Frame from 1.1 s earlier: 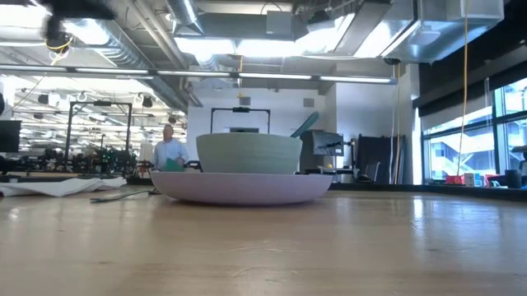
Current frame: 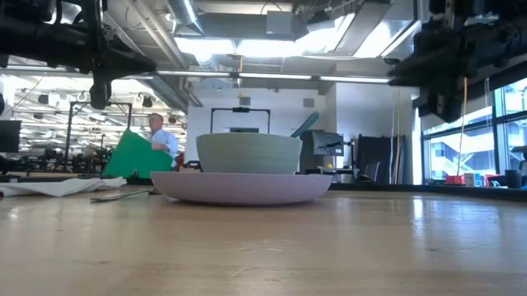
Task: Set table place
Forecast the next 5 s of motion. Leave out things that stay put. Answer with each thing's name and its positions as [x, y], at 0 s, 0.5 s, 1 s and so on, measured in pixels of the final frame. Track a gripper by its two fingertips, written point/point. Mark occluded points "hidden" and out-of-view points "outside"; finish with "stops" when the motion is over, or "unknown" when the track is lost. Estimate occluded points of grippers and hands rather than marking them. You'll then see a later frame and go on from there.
robot's left gripper: [156, 68]/[157, 66] [157, 59]/[157, 54] [148, 36]/[147, 28] [138, 26]/[136, 19] [135, 19]/[133, 15] [138, 32]/[137, 28] [143, 78]/[142, 72] stops
robot's right gripper: [387, 77]/[388, 84] [398, 11]/[396, 19] [412, 14]/[409, 21] [426, 8]/[421, 16] [424, 13]/[419, 20] [424, 13]/[419, 21] [424, 13]/[419, 21] [424, 13]/[419, 21] [424, 13]/[419, 21] [424, 7]/[420, 15] [420, 14]/[417, 22]

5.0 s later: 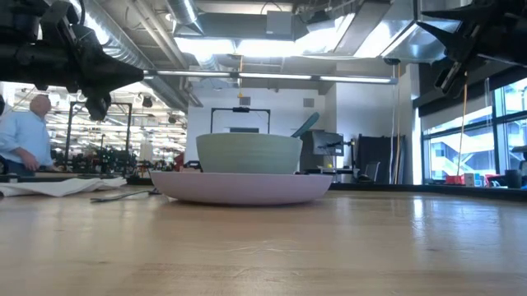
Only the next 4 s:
robot's right gripper: [420, 14]/[417, 22] [416, 45]/[413, 51] [422, 101]/[419, 106] [423, 101]/[420, 106] [426, 67]/[423, 73] [427, 58]/[423, 65] stops

